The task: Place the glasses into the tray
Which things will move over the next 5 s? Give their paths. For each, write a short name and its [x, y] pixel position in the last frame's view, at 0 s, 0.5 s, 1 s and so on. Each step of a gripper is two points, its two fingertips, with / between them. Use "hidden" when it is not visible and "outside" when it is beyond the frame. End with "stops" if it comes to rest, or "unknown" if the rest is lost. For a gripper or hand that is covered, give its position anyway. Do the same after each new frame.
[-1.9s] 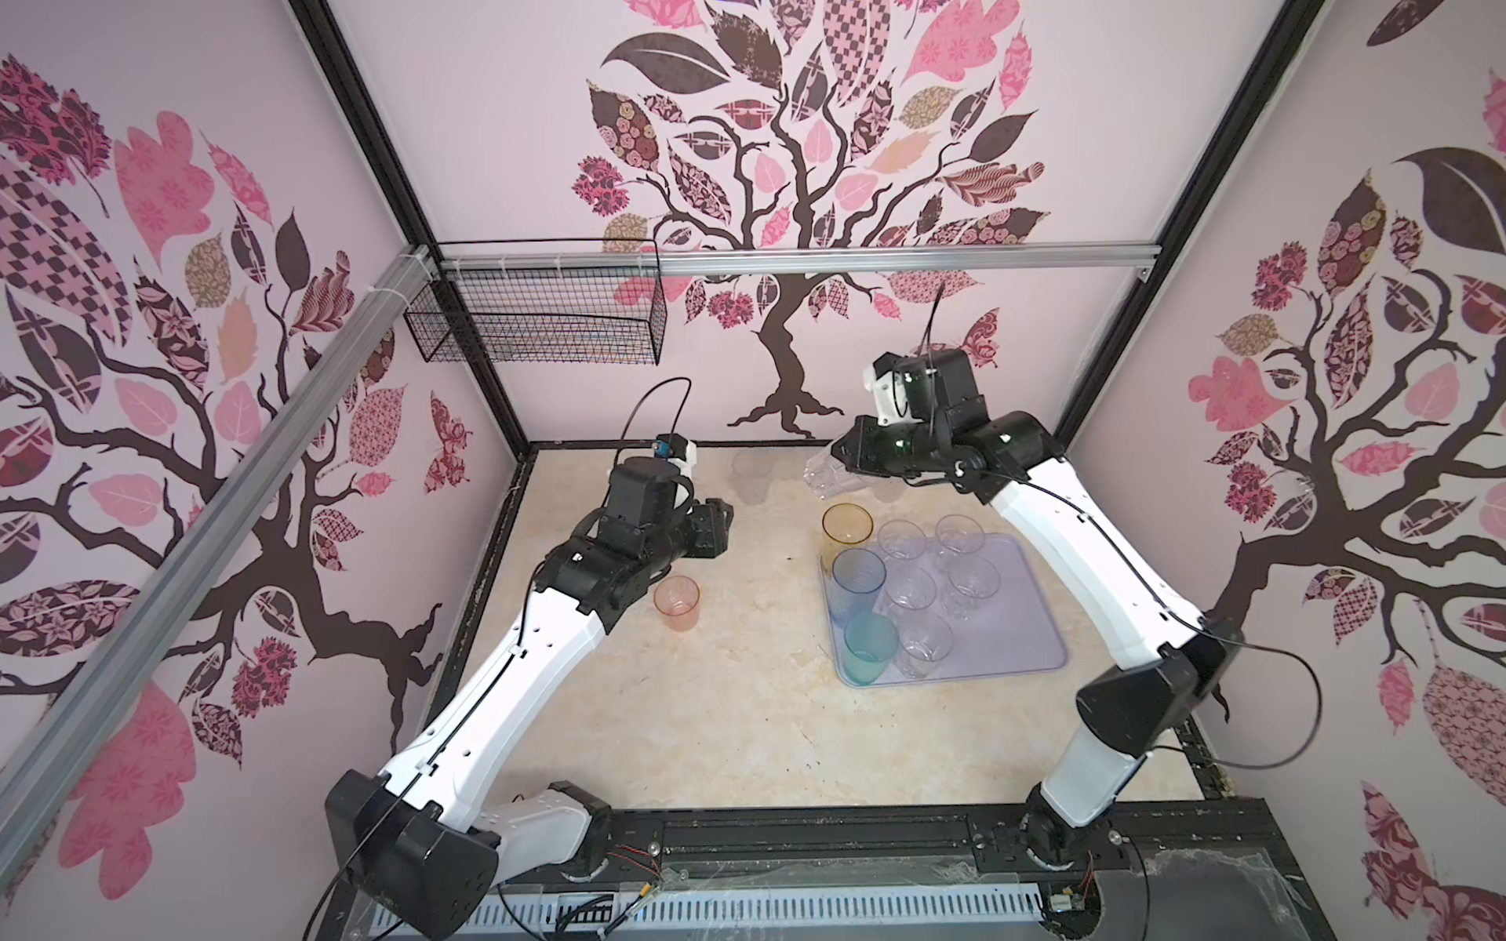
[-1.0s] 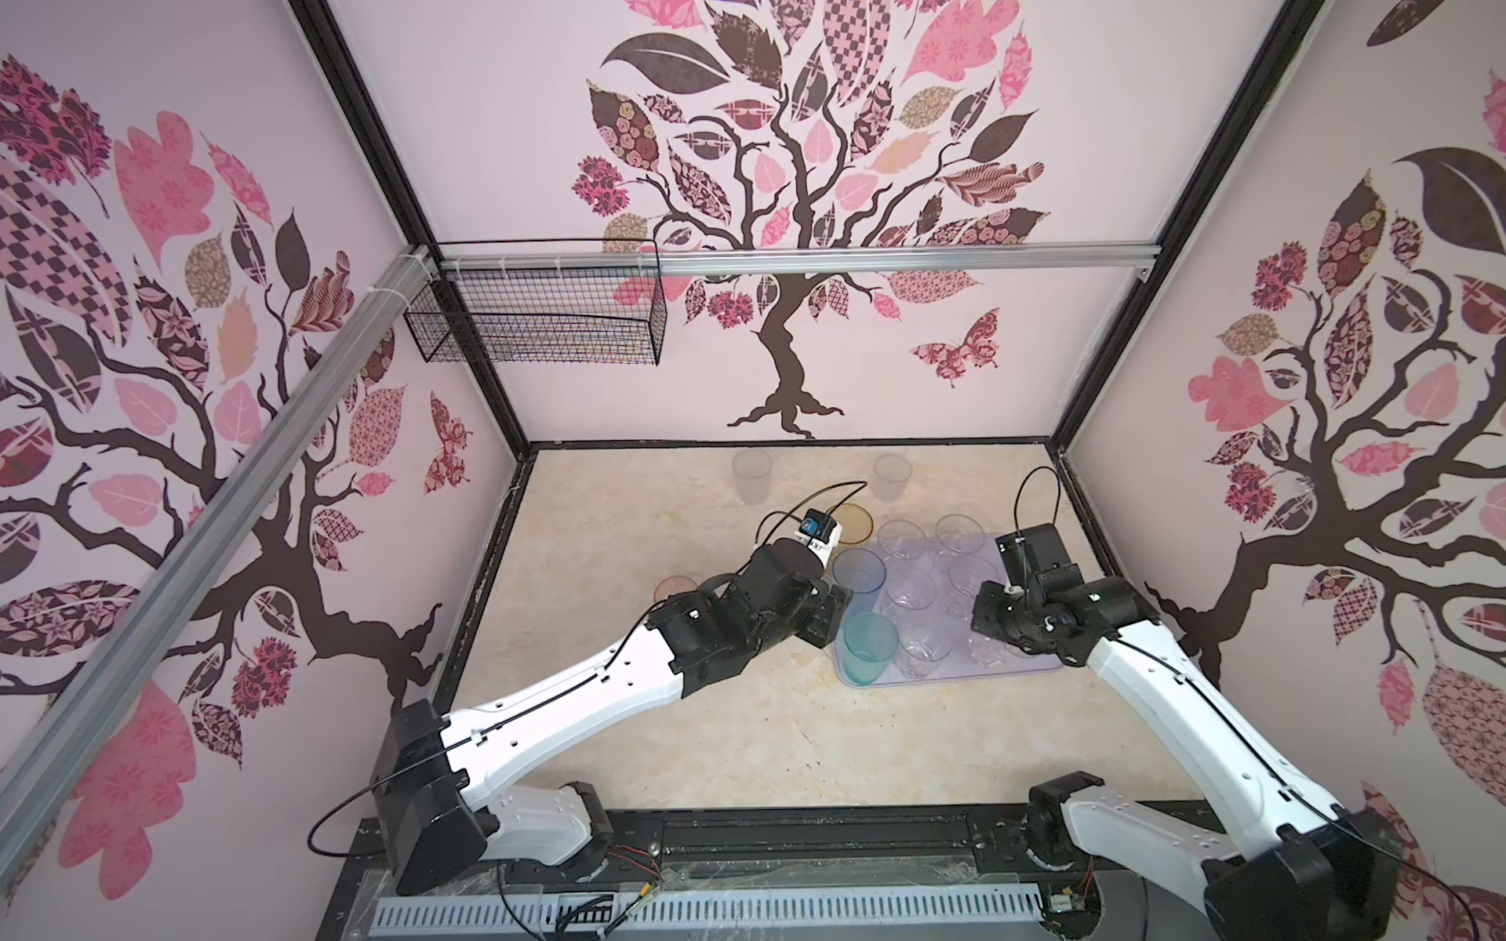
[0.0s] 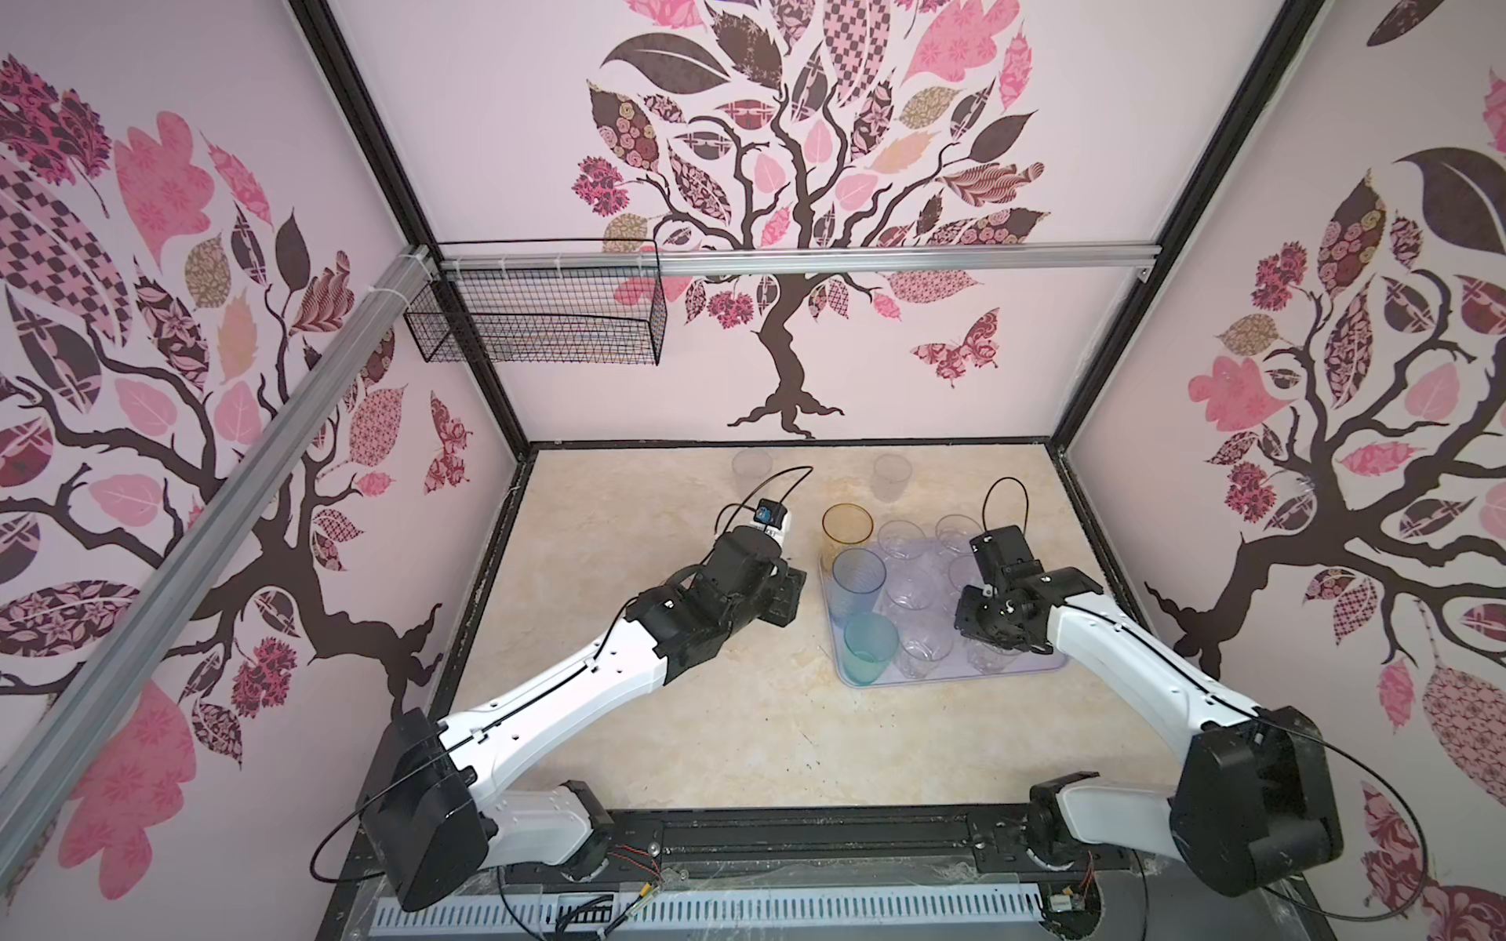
robot's left gripper: [770, 565]/[804, 577] [722, 547]/[761, 555] [633, 565]/[674, 559] [624, 577]/[660, 563] [661, 566]/[696, 556] [670, 527]/[705, 517] [668, 467]/[700, 456] [677, 452]/[707, 444] [713, 456]/[739, 451] [717, 466]/[736, 463] [723, 463]/[725, 463]
robot's right gripper: [967, 624]/[983, 629] [954, 575]/[978, 584] [800, 534]/[827, 536] [734, 493]/[762, 494] [766, 465]/[792, 470] [753, 468]/[779, 471] [775, 423]/[804, 428] [779, 461]/[809, 466] [788, 475]/[819, 479] [792, 489]/[823, 493] [791, 494]/[824, 498]

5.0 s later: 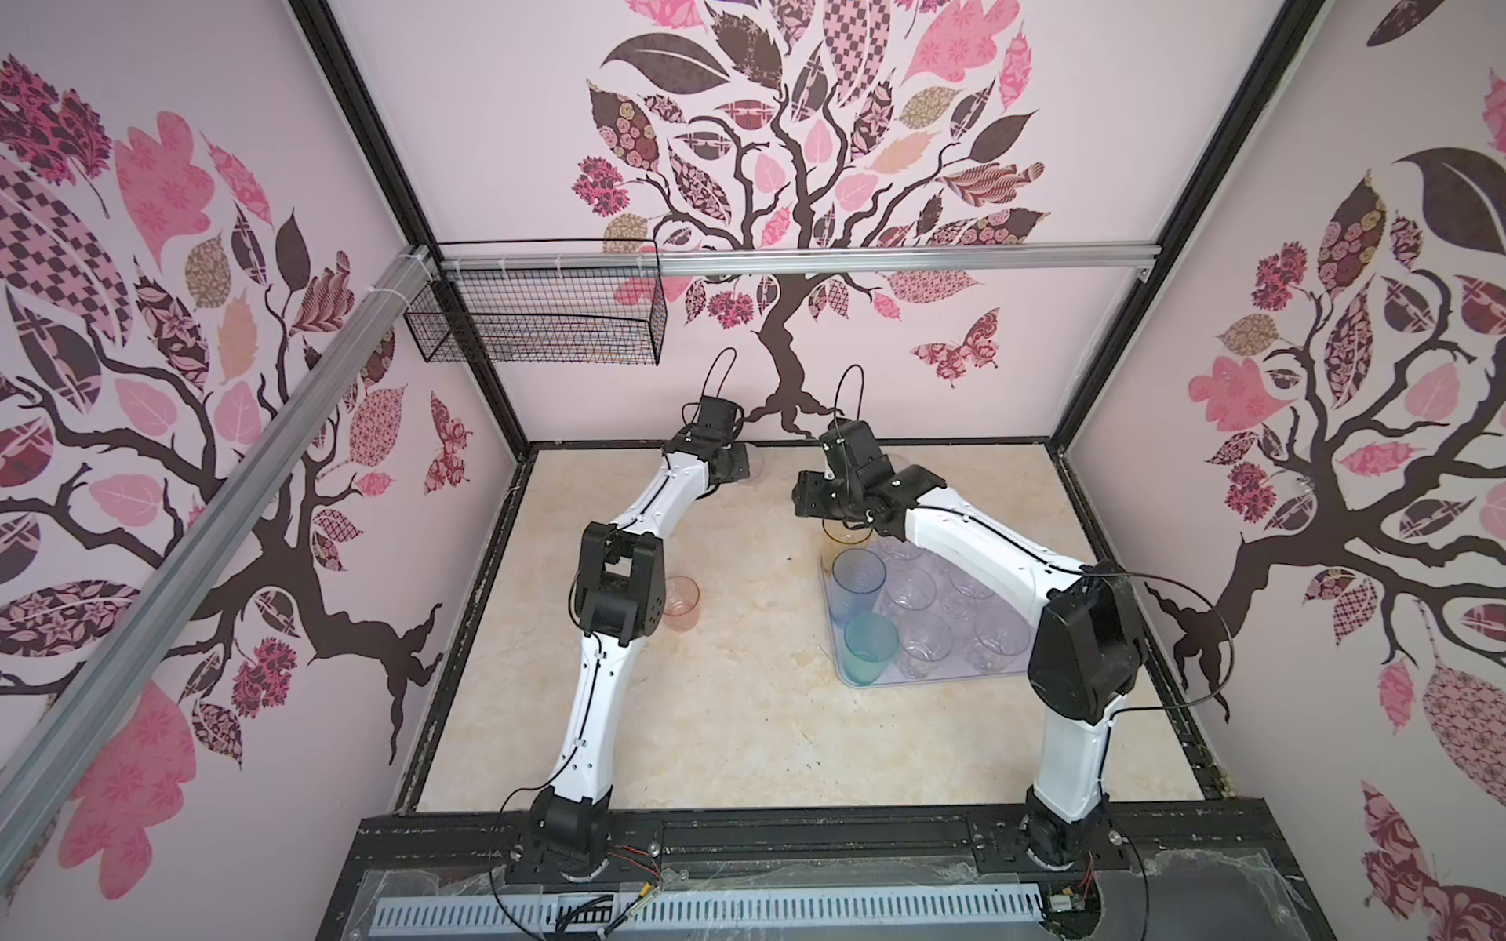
frosted glass: [751, 475] [721, 505] [732, 584] [742, 612] [747, 623] [748, 632] [776, 596] [845, 491] [940, 481] [1021, 507] [1009, 531]
robot's left gripper: [723, 463]/[725, 463] [701, 487]/[703, 487] [712, 596]/[715, 595] [719, 610]/[721, 610] [726, 622]/[728, 622] [733, 630]/[743, 629] [714, 582]/[742, 582] [628, 520]/[665, 518] [709, 539]/[742, 542] [709, 554]/[741, 559] [711, 558]/[742, 564]
robot's right gripper: [791, 494]/[824, 498] [769, 494]/[801, 494] [787, 566]/[820, 564] [782, 602]/[815, 598] [752, 625]/[784, 618] [763, 628]/[777, 625] [768, 624]/[771, 623] [815, 496]/[818, 496] [1041, 453]/[1044, 455] [1042, 514]/[1045, 515] [1027, 543]/[1032, 545]

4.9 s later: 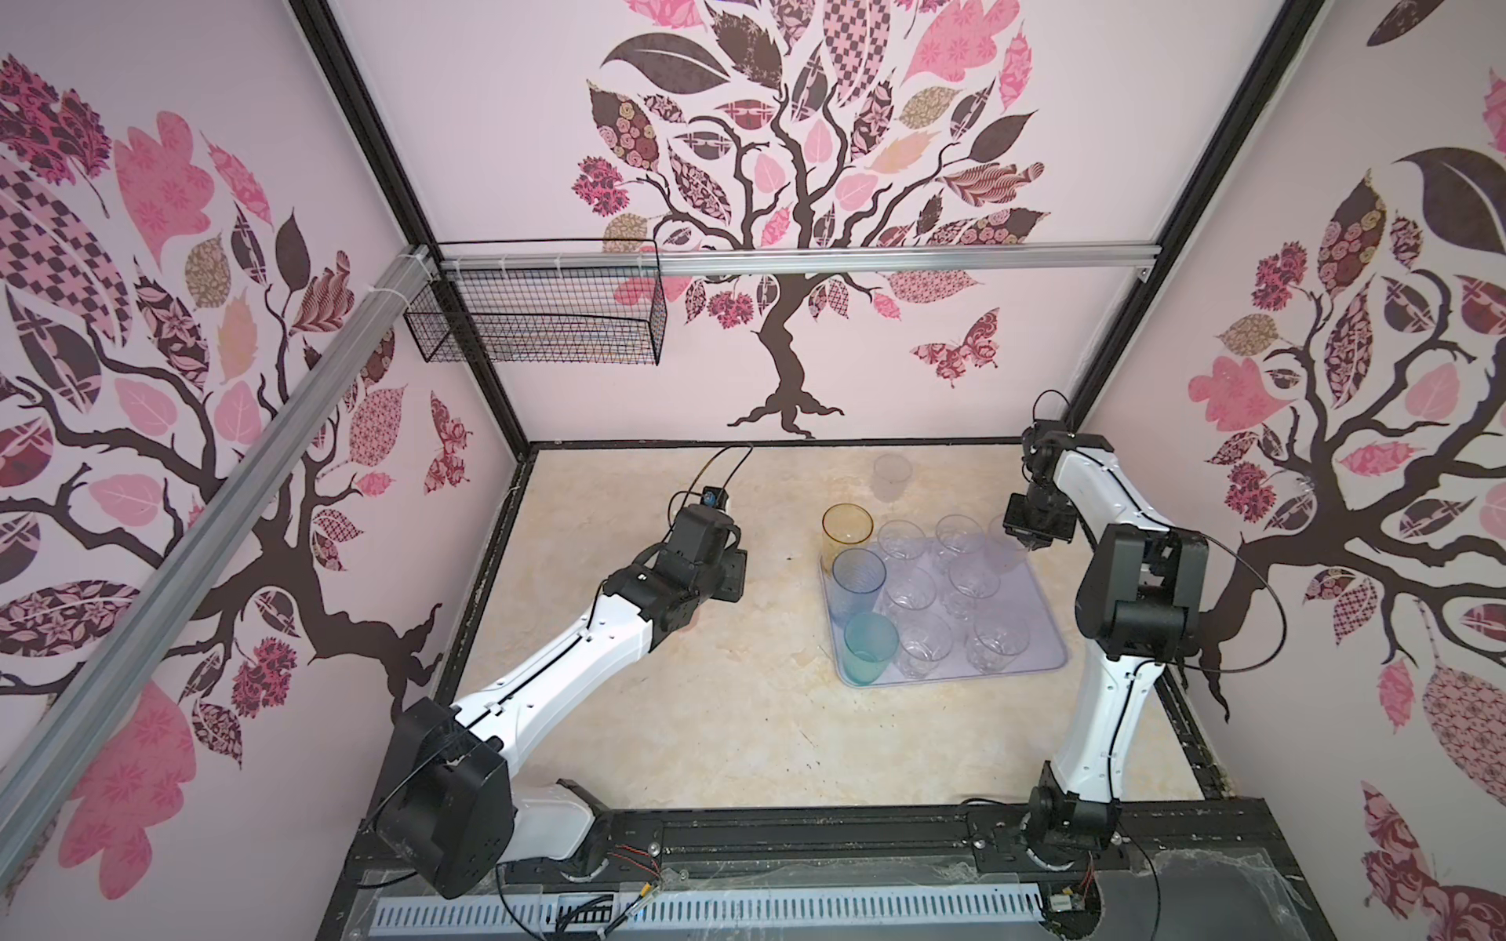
frosted glass: [889, 475] [889, 475] [889, 475] [889, 475] [889, 475] [889, 475] [889, 475] [892, 453] [926, 459] [1016, 538] [1044, 579]
robot's left gripper: [710, 556]/[742, 562] [709, 558]/[740, 564] [706, 559]/[738, 565] [719, 549]/[753, 557] [750, 570]/[782, 585] [754, 576]/[785, 591] [752, 576]/[783, 591] [747, 579]/[779, 593] [730, 575]/[764, 590] [748, 578]/[780, 593] [747, 590]/[779, 606]
robot's right gripper: [1028, 546]/[1032, 547] [1017, 538]/[1038, 543] [1014, 483]/[1048, 488] [931, 432]/[964, 437] [905, 449]/[932, 459] [904, 468]/[927, 477] [904, 474]/[912, 478] [902, 464]/[906, 465] [938, 462]/[941, 463] [1073, 540]/[1077, 542] [1058, 595]/[1061, 598]

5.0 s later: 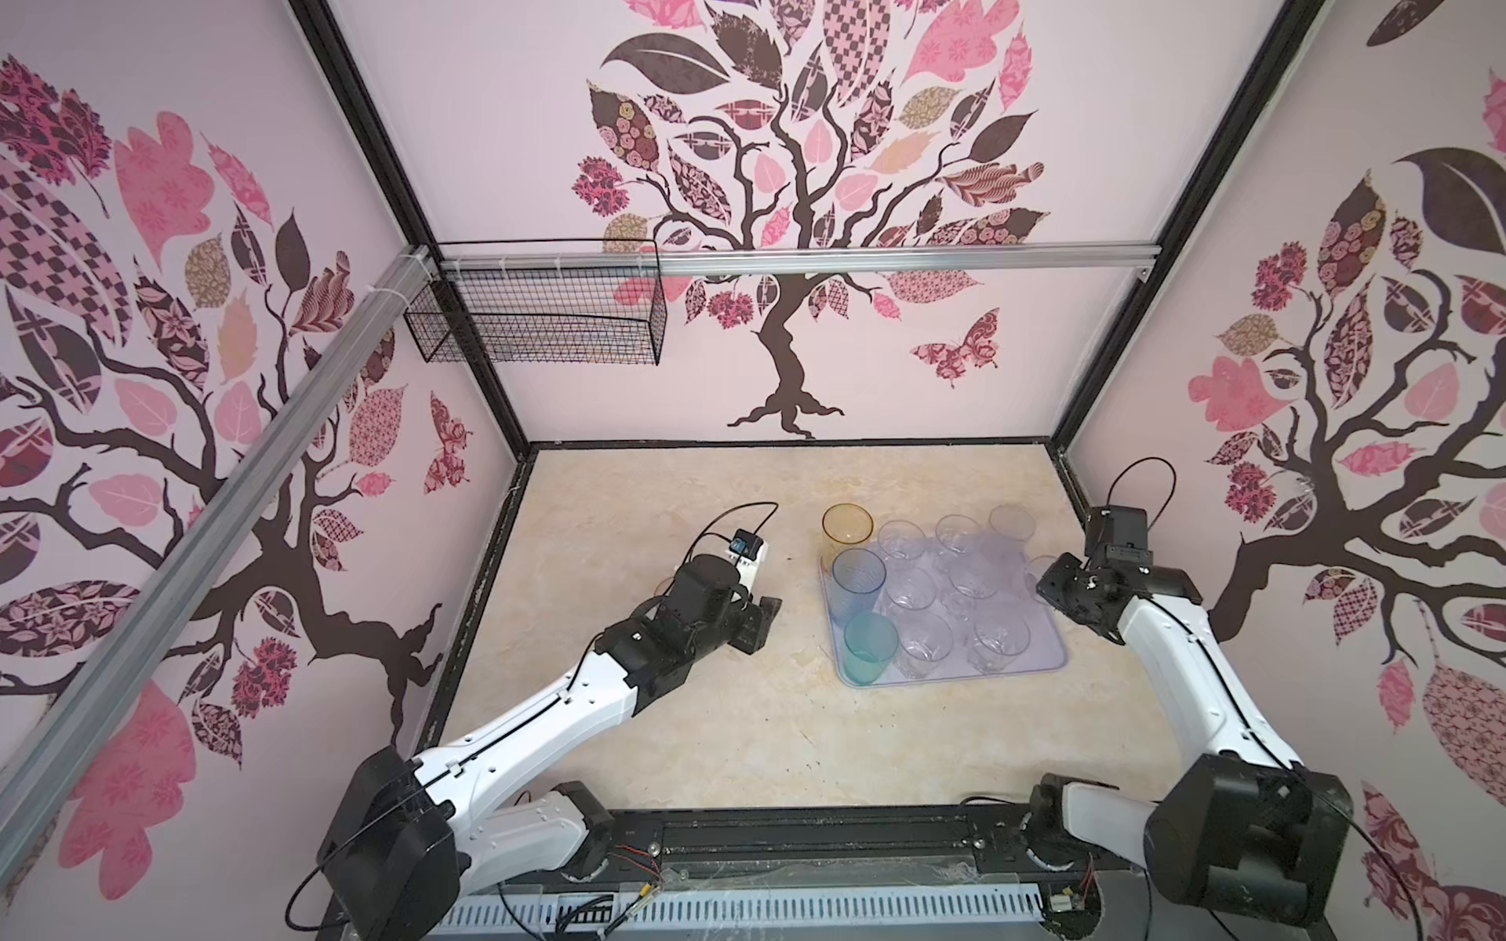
robot's left gripper: [748, 589]/[780, 604] [747, 599]/[778, 614] [747, 598]/[778, 614] [747, 597]/[779, 613] [747, 595]/[779, 611] [747, 595]/[778, 611] [745, 596]/[777, 611] [680, 558]/[718, 560] [589, 593]/[636, 572] [591, 614]/[636, 590] [595, 617]/[641, 595]
robot's right gripper: [1060, 594]/[1063, 596] [1049, 591]/[1052, 594] [1046, 591]/[1049, 593] [1044, 597]/[1047, 599] [1041, 590]/[1044, 593] [1040, 586]/[1045, 591] [1035, 568]/[1053, 582] [925, 489]/[953, 503] [695, 567]/[731, 565] [686, 591]/[719, 586] [689, 605]/[712, 601]

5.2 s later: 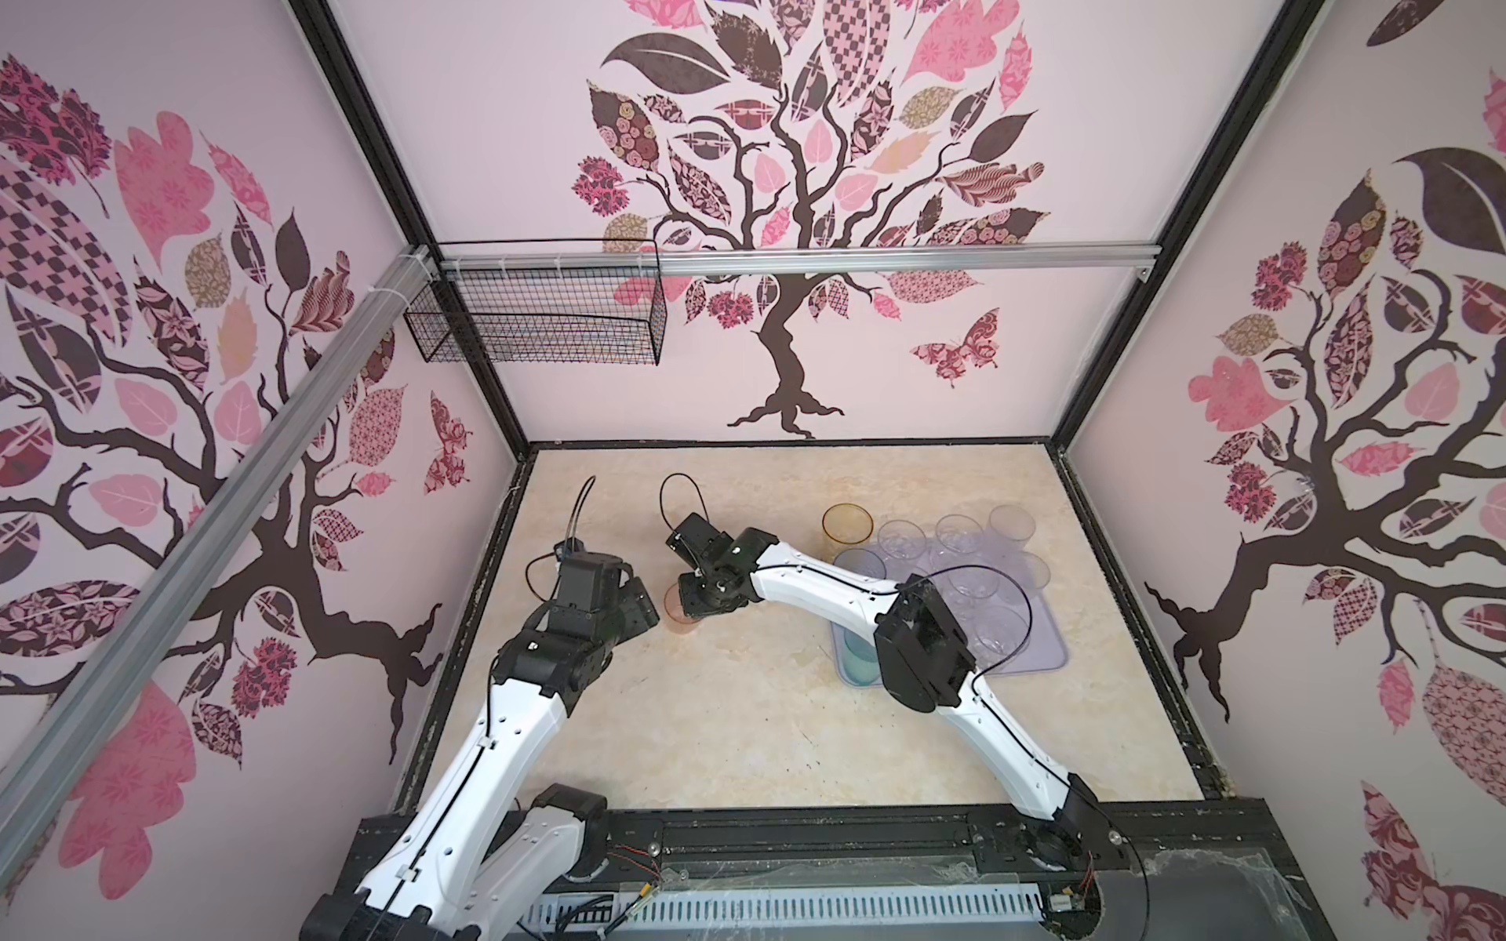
pink glass: [682, 605] [709, 586] [783, 545] [971, 528] [1048, 574] [1062, 622] [1052, 630] stops
robot's left gripper: [599, 615]/[645, 595] [599, 590]/[648, 573] [654, 549]/[701, 542] [748, 563]/[794, 572] [753, 570]/[798, 583] [729, 576]/[774, 586] [729, 573]/[773, 582] [727, 570]/[773, 580] [726, 571]/[771, 581] [700, 550]/[749, 558] [585, 494]/[636, 477]
robot's right gripper: [693, 604]/[705, 603] [695, 578]/[700, 577] [774, 531]/[778, 531] [979, 518]/[984, 520] [1085, 620]/[1089, 624] [1064, 638]/[1068, 642] [1058, 648]/[1061, 652] [1047, 641]/[1066, 660] [1060, 602]/[1085, 625] [1023, 532]/[1057, 552] [1009, 509]/[1044, 528]

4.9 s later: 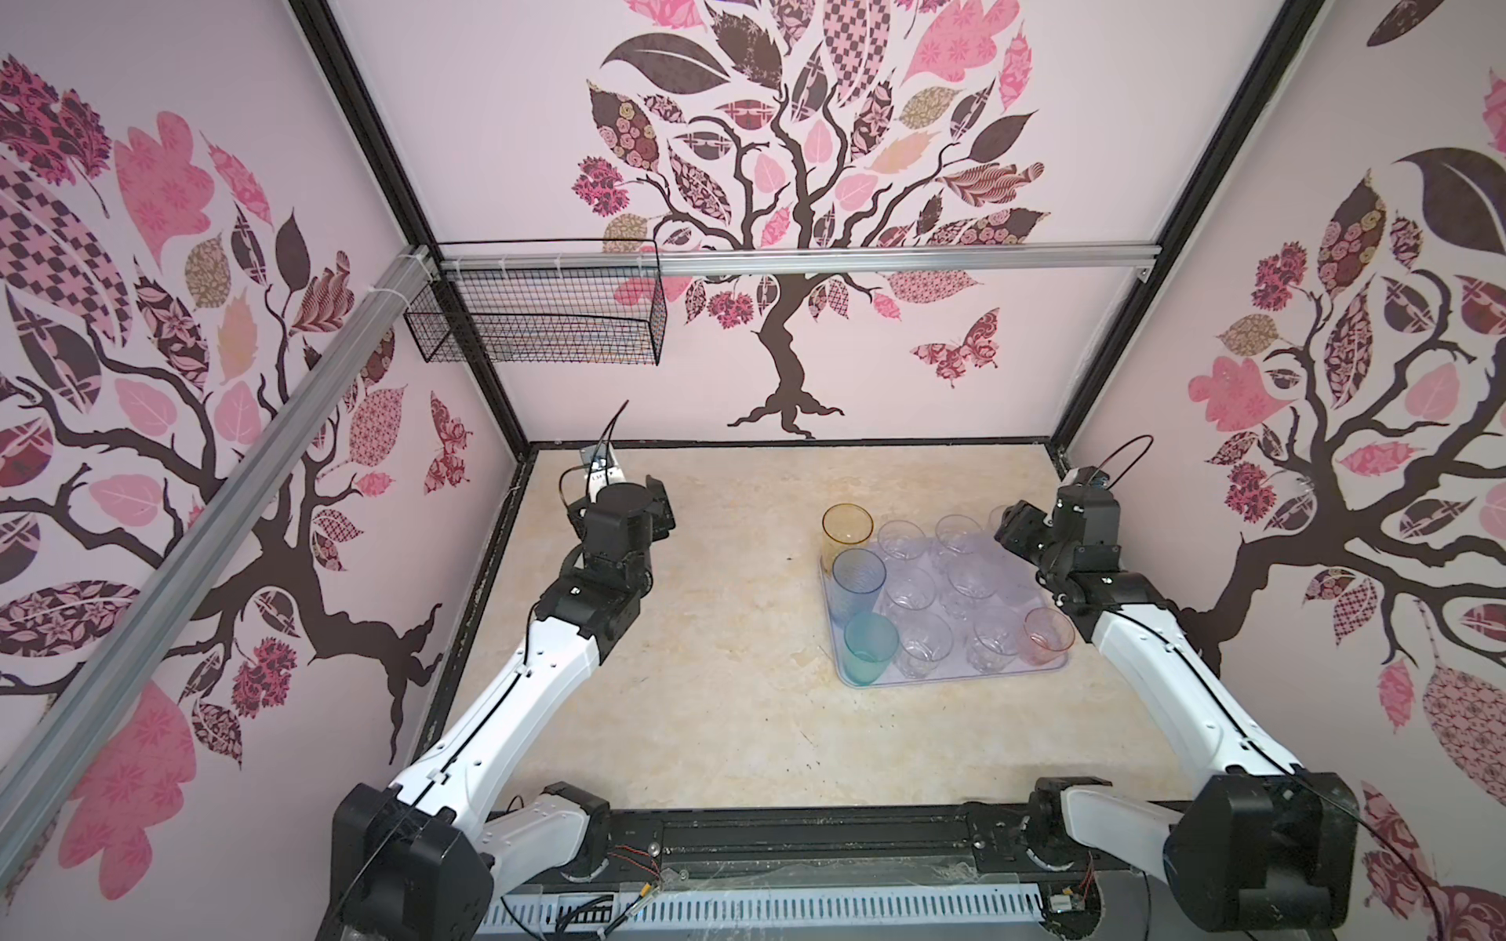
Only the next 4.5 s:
robot's left gripper: [599, 493]/[651, 480] [542, 525]/[590, 503] [540, 560]/[585, 540] [540, 575]/[586, 556] [546, 573]/[592, 555] [549, 574]/[600, 556] [559, 565]/[614, 550] stops
robot's right gripper: [1006, 511]/[1040, 529] [1032, 525]/[1068, 546] [1030, 550]/[1067, 569] [1021, 556]/[1058, 572] [1015, 559]/[1052, 575] [1005, 559]/[1043, 572] [994, 556]/[1035, 566] [990, 554]/[1032, 564] stops

